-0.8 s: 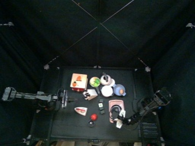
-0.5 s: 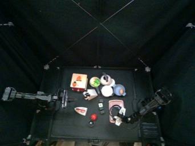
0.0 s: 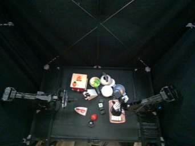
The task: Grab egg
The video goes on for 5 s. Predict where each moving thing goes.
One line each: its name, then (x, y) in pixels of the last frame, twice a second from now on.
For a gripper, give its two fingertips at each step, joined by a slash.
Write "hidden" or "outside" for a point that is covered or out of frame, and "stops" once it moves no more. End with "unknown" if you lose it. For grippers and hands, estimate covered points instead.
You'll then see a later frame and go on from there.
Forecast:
robot's right gripper: (112, 99)/(118, 95) (117, 93)/(123, 91) (117, 92)/(123, 90) (117, 92)/(122, 91) (115, 92)/(121, 90) (114, 93)/(120, 91) (116, 94)/(122, 91) (118, 94)/(123, 91) (117, 95)/(122, 91) stops

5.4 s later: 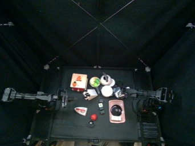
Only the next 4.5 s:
robot's right gripper: (117, 94)/(122, 92) (118, 94)/(123, 91) (120, 96)/(124, 91) (121, 96)/(125, 91) (120, 96)/(123, 91) (119, 96)/(123, 91) stops

